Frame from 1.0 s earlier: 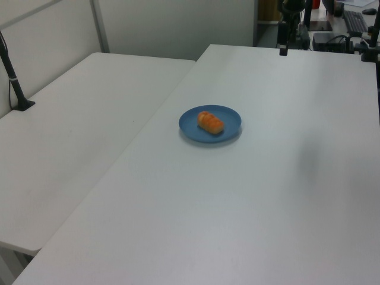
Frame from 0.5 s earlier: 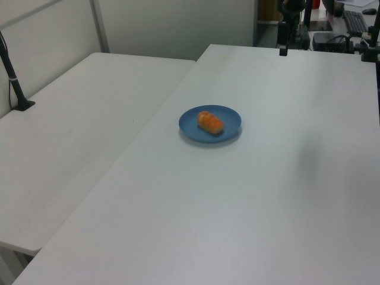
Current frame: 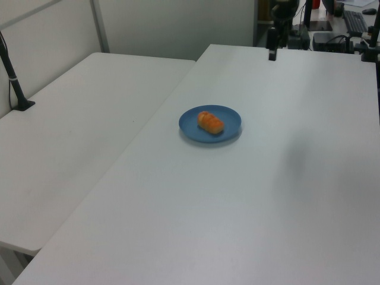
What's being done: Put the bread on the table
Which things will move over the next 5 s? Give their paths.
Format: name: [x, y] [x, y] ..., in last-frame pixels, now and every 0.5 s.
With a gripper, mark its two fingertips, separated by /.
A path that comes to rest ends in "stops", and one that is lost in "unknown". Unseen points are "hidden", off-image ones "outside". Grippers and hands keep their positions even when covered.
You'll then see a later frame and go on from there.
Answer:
golden bread roll: [210, 122] [210, 122] [210, 122] [210, 122] [210, 122] [210, 122] [210, 117] [217, 95] [227, 74] [227, 82] [229, 89]
gripper: [283, 47]/[273, 60] [255, 67]/[239, 77] [228, 94]/[210, 103] [216, 111]/[199, 119] [216, 115]/[200, 124] [216, 121]/[205, 128] [212, 118]/[207, 121] [218, 92]/[214, 96] [229, 70]/[227, 75] [230, 82]/[227, 88] [231, 85]/[228, 95]

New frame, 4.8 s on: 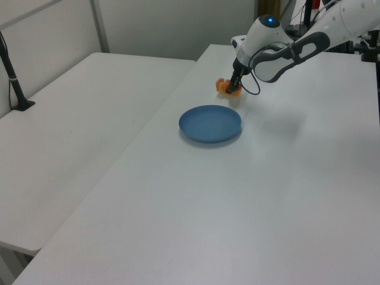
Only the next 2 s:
gripper: [231, 85]/[228, 92] [232, 85]/[228, 96] [236, 70]/[230, 85] [249, 53]/[242, 66] [283, 44]/[275, 57]

